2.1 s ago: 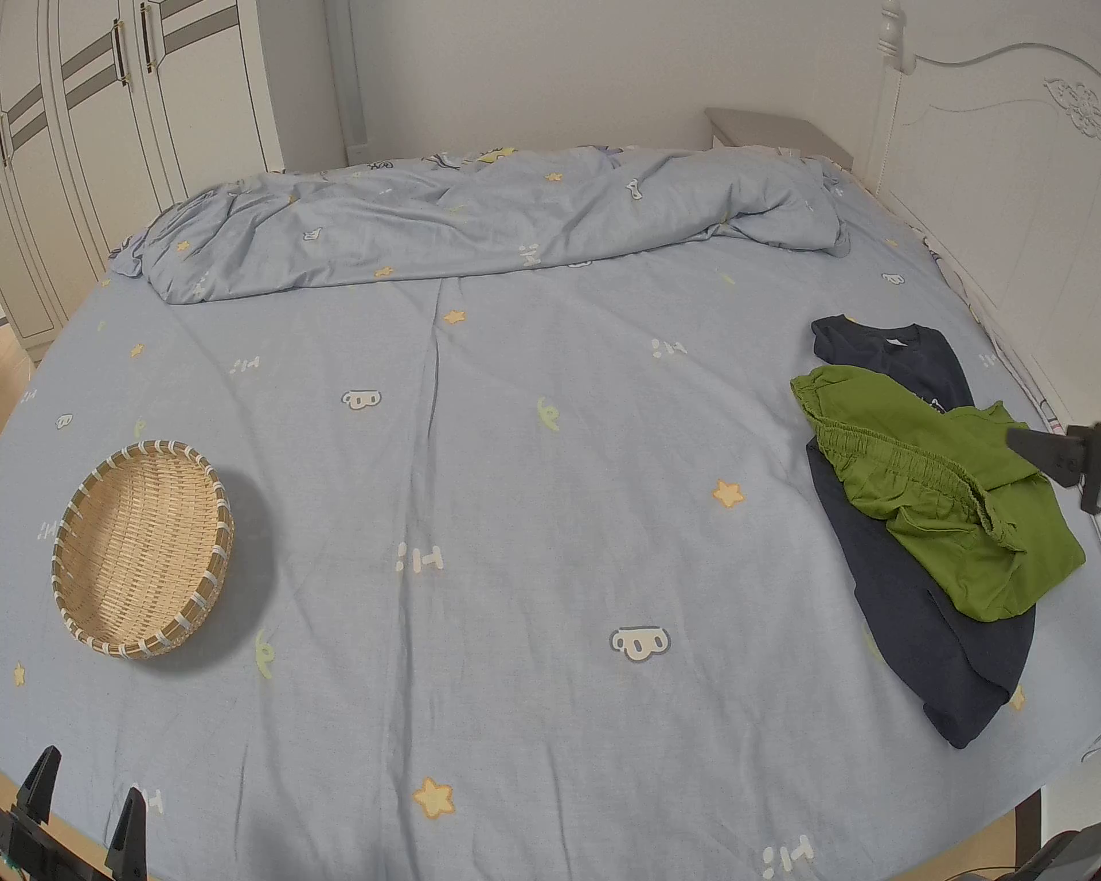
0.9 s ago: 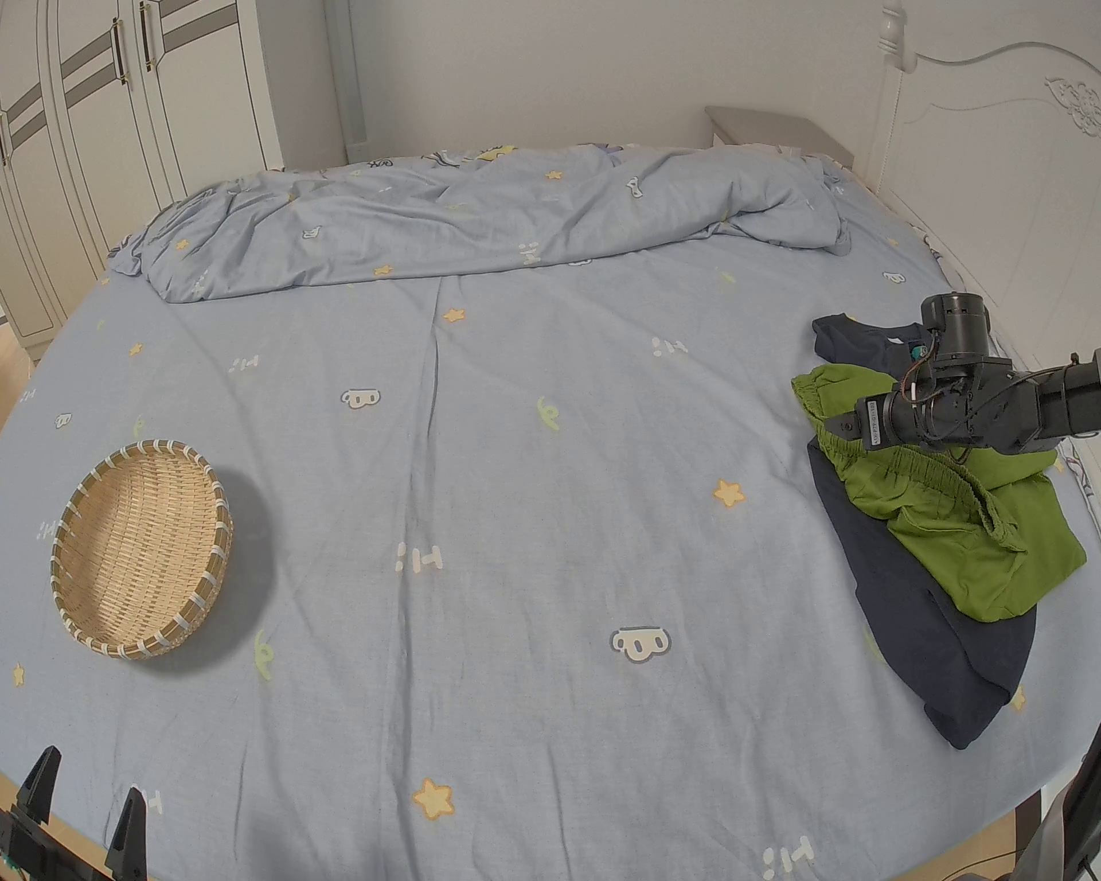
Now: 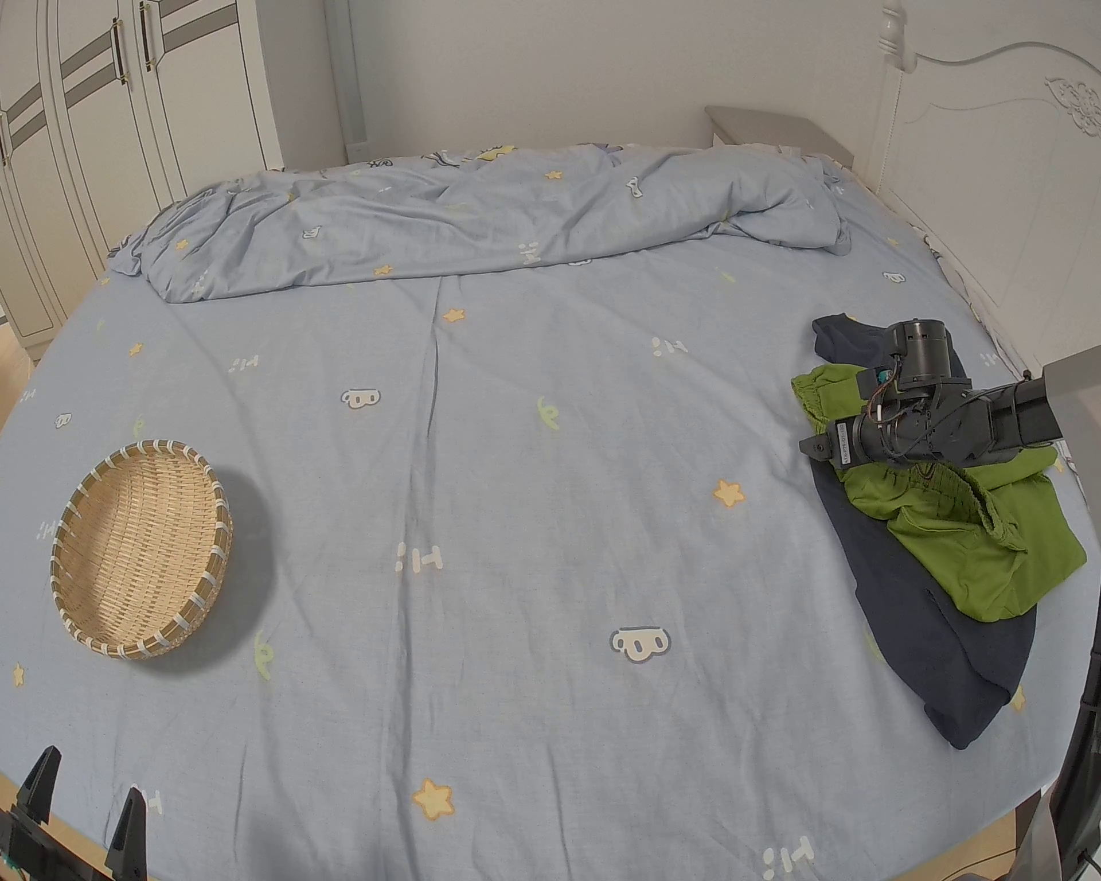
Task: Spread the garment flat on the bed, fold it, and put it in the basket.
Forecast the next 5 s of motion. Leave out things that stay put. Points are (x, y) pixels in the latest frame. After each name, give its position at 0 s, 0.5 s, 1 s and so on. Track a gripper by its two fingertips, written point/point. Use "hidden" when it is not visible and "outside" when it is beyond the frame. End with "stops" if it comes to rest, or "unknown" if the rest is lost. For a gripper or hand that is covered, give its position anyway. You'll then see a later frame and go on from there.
green shorts: (943, 489) (943, 489) (951, 490) (963, 497) (913, 553) (809, 576) (700, 586) (682, 618) (667, 633) (643, 633) (643, 633)
robot's right gripper: (804, 445)/(866, 430) (833, 440)/(840, 438) (858, 433)/(865, 432) (882, 431)/(891, 434) (811, 489)/(821, 491) (624, 411)/(638, 412) (499, 359)/(515, 363) (452, 482)/(465, 482) (422, 538)/(509, 531) (476, 512)/(576, 511) (641, 575)/(740, 570)

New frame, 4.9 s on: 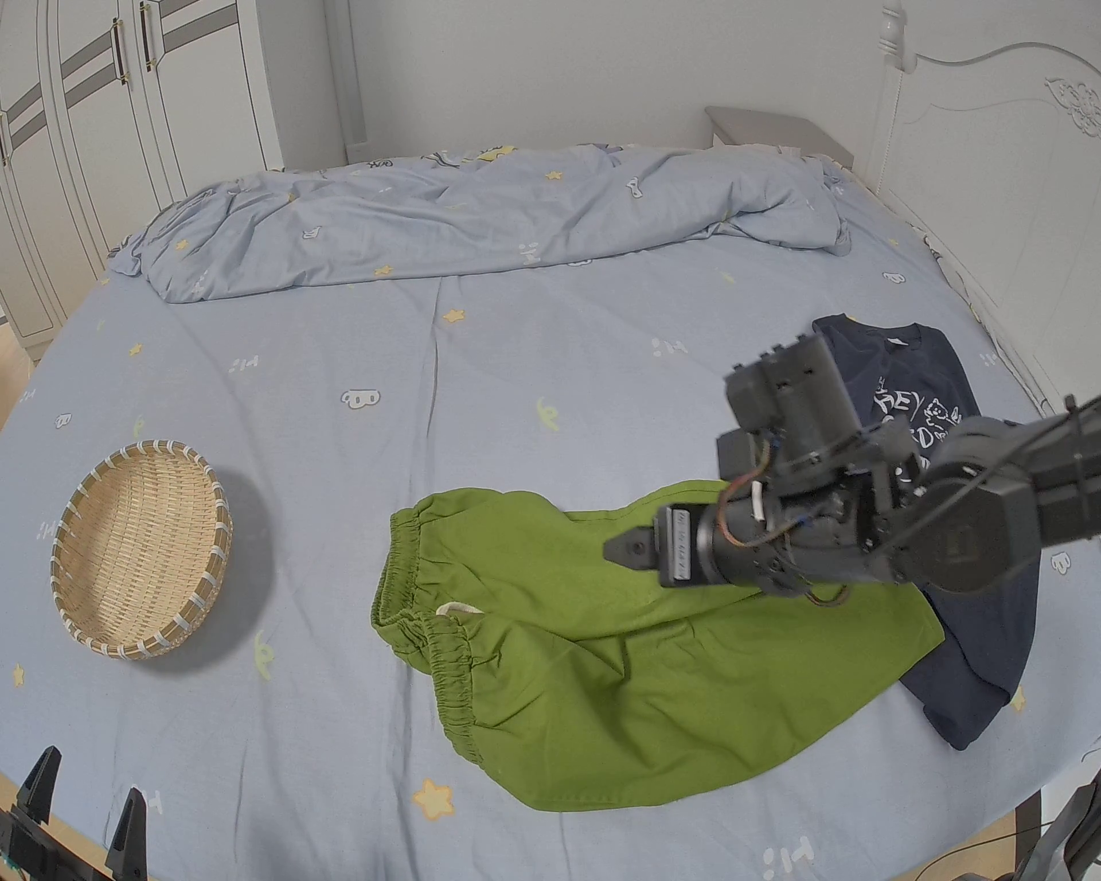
robot's left gripper: (57, 745)/(137, 788) (50, 738)/(132, 784) outside/(14, 698) (184, 599)/(230, 627) (393, 670)/(442, 702) (442, 712)/(486, 745) (475, 699)/(520, 734) (495, 753)/(529, 797) (474, 801)/(501, 849) (472, 807)/(504, 852) (488, 823)/(495, 832)
robot's right gripper: (609, 549)/(710, 546) (717, 599)/(802, 595) (735, 595)/(818, 591) (759, 585)/(836, 584) (779, 586)/(852, 587) (793, 584)/(863, 586) stops

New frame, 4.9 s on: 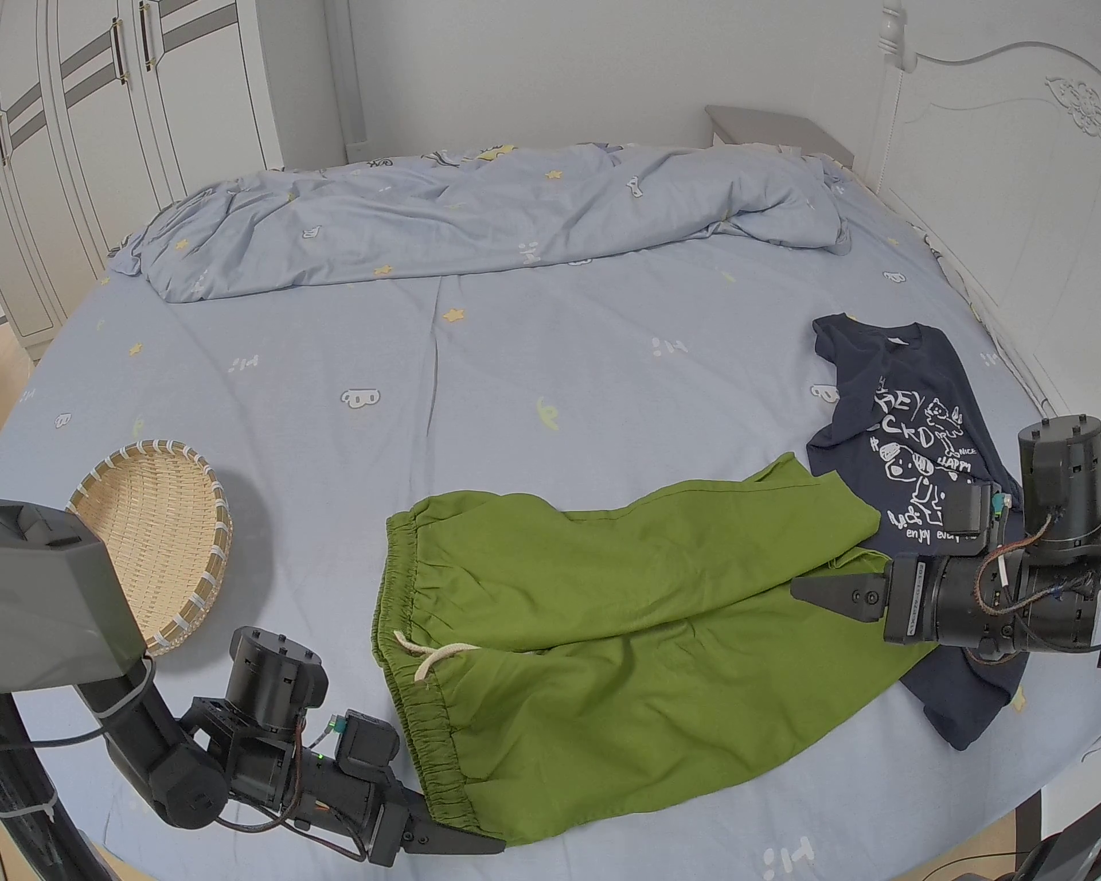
green shorts: (628, 644) (618, 649) (595, 650) (571, 656) (561, 659) (561, 659) (562, 661) (565, 671) (568, 681) (567, 699) (562, 708)
robot's left gripper: (482, 816)/(502, 843) (452, 827)/(457, 831) (366, 808)/(371, 808) (313, 793)/(317, 793) (298, 780)/(302, 779) (298, 780)/(303, 779) (300, 781)/(304, 781) (299, 779)/(303, 778) (294, 782)/(298, 781) (281, 814)/(286, 814) (272, 818)/(276, 818)
robot's right gripper: (795, 587)/(865, 589) (807, 575)/(876, 582) (827, 599)/(885, 616) (844, 664)/(885, 682) (841, 705)/(875, 723) (811, 725)/(846, 737) (801, 736)/(836, 747) (828, 750)/(830, 751) (854, 749)/(857, 749) (873, 793)/(877, 792) (851, 809)/(855, 808)

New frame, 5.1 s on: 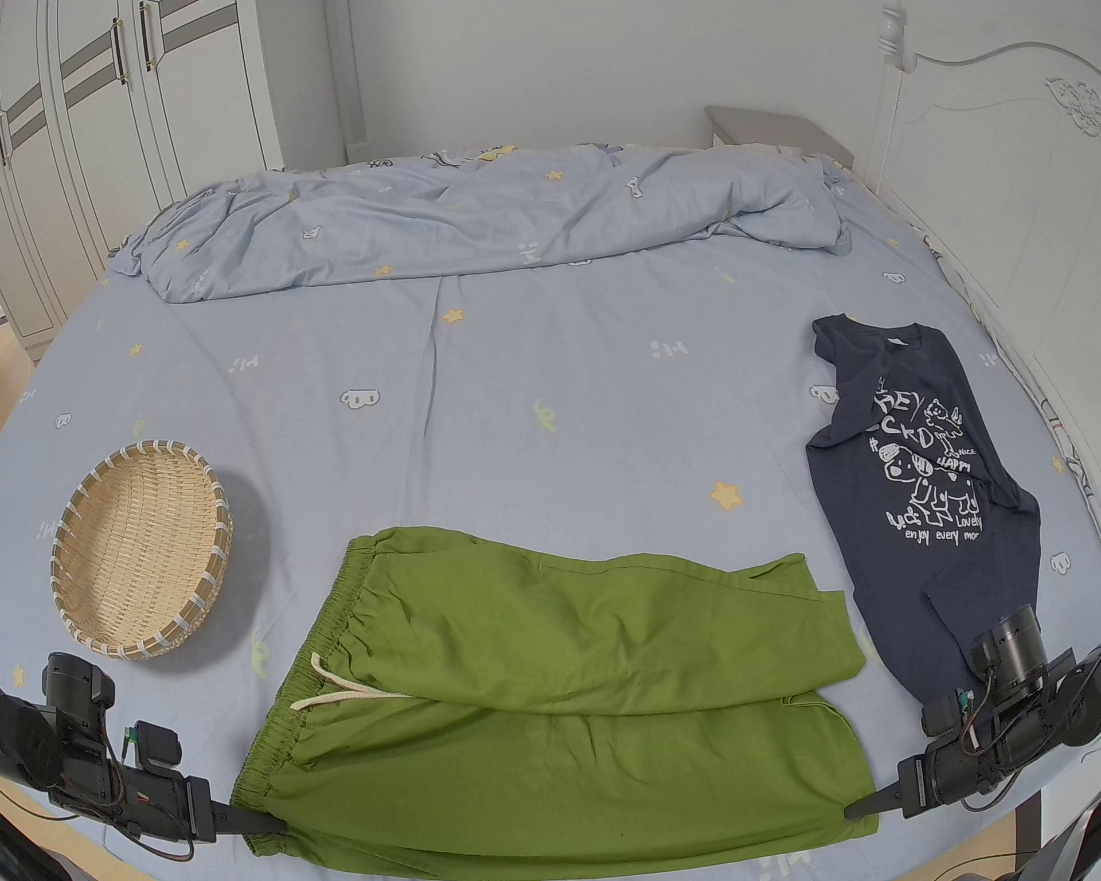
robot's left gripper: (275, 821)/(279, 821) (272, 834)/(303, 831) (243, 806)/(286, 797) (203, 592)/(249, 559) (267, 471)/(317, 428) (333, 535)/(381, 498) (347, 557)/(393, 520) (361, 563)/(407, 528) (373, 540)/(377, 536) (349, 525)/(353, 522) (345, 520)/(349, 516)
robot's right gripper: (851, 811)/(855, 810) (837, 821)/(862, 815) (836, 804)/(885, 793) (867, 636)/(918, 629) (831, 499)/(880, 503) (811, 519)/(860, 519) (808, 526)/(858, 525) (808, 529)/(857, 528) (813, 524)/(862, 527) (836, 546)/(878, 566) (807, 604)/(852, 616)

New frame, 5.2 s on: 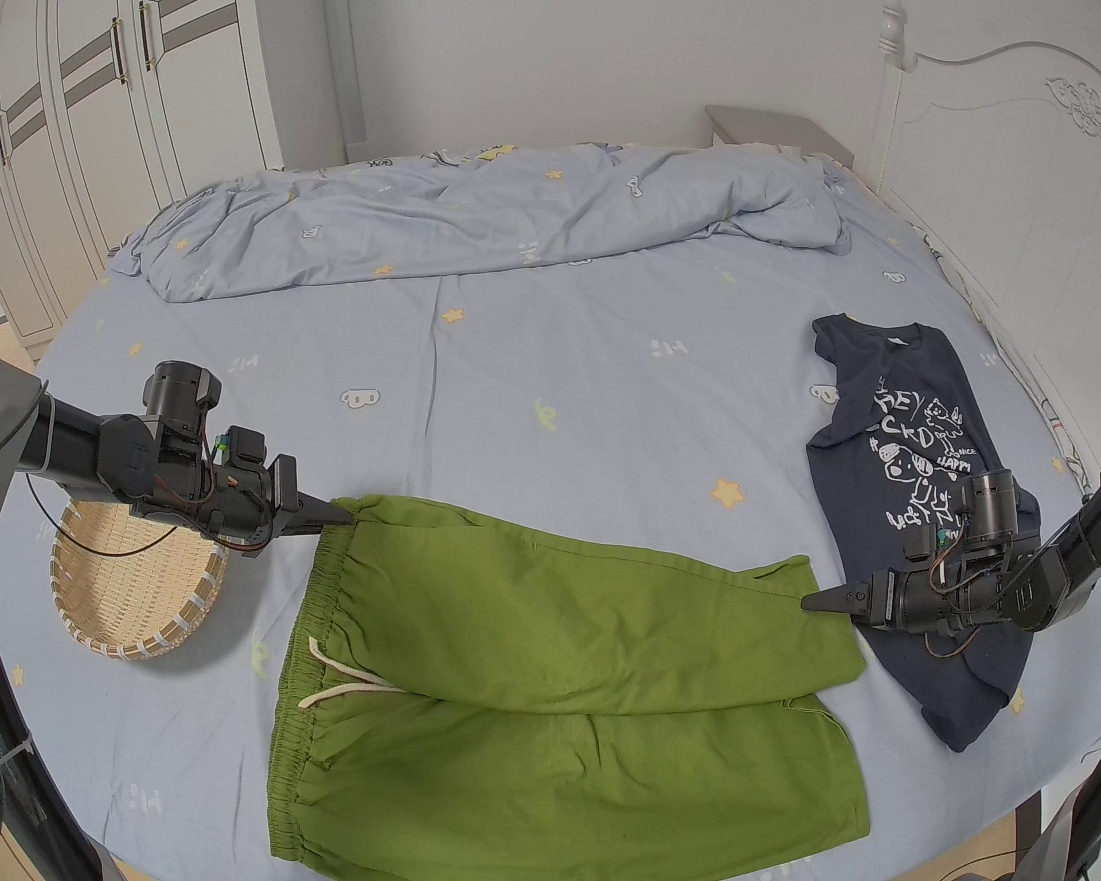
green shorts: (556, 704) (556, 704) (556, 704) (556, 704) (560, 694) (562, 660) (562, 638) (561, 619) (565, 614) (562, 626) (560, 623)
robot's left gripper: (345, 519)/(349, 516) (345, 519)/(349, 515) (344, 519)/(349, 515) (344, 519)/(349, 515) (336, 509)/(340, 505) (311, 480)/(315, 476) (291, 467)/(295, 463) (279, 463)/(284, 459) stops
robot's right gripper: (803, 605)/(849, 617) (796, 609)/(842, 620) (801, 606)/(842, 616) (822, 612)/(825, 612) (835, 570)/(838, 570) (823, 448)/(827, 449) (826, 366)/(830, 366) (779, 339)/(783, 340) (805, 333)/(809, 333) (833, 408)/(838, 407) (779, 371)/(784, 371)

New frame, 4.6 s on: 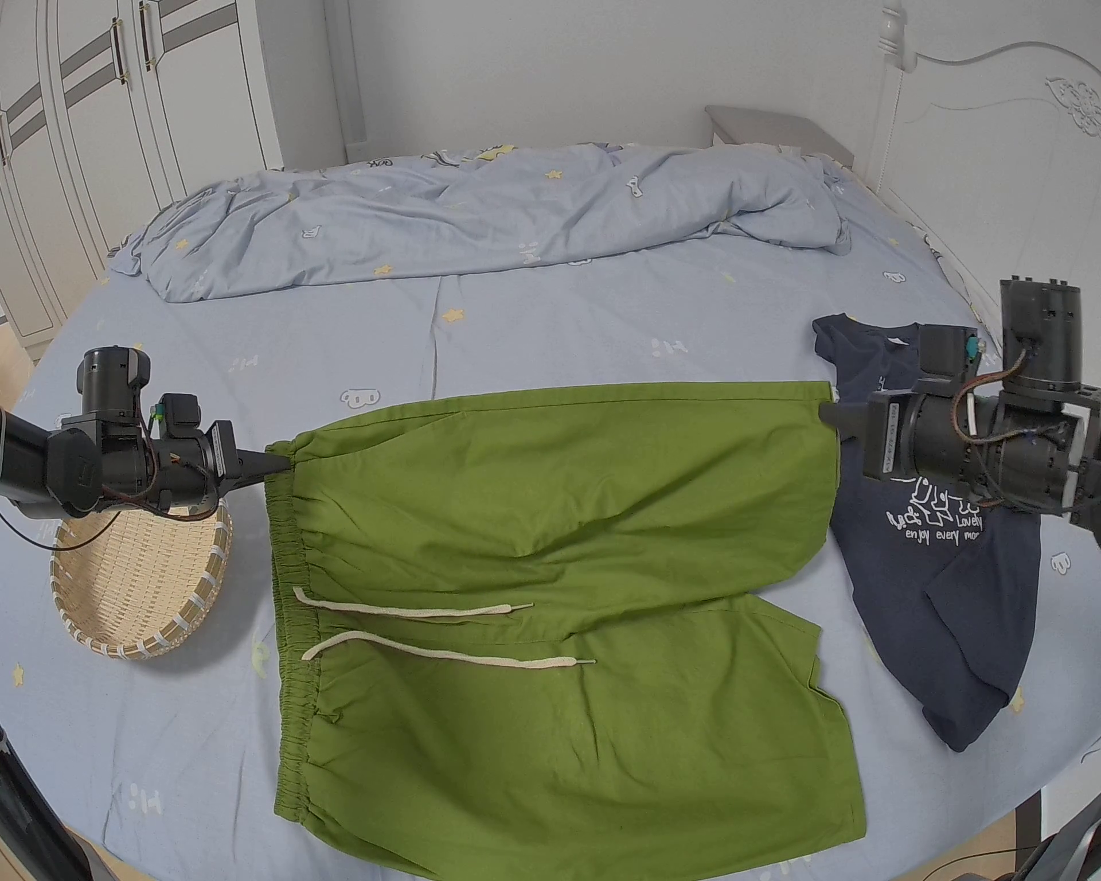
robot's left gripper: (282, 464)/(286, 461) (281, 461)/(285, 458) (276, 454)/(280, 451) (279, 451)/(283, 448) (281, 455)/(285, 452) (271, 466)/(311, 440) (277, 455)/(321, 427) (265, 462)/(309, 429) (262, 509)/(304, 471) stops
robot's right gripper: (823, 411)/(828, 410) (772, 359)/(776, 359) (743, 346)/(747, 346) (729, 352)/(733, 352) (724, 361)/(728, 361) (697, 375)/(740, 372) (707, 357)/(776, 356) (797, 428)/(860, 453) (836, 561)/(882, 601) (791, 598)/(838, 632) (776, 604)/(822, 636)

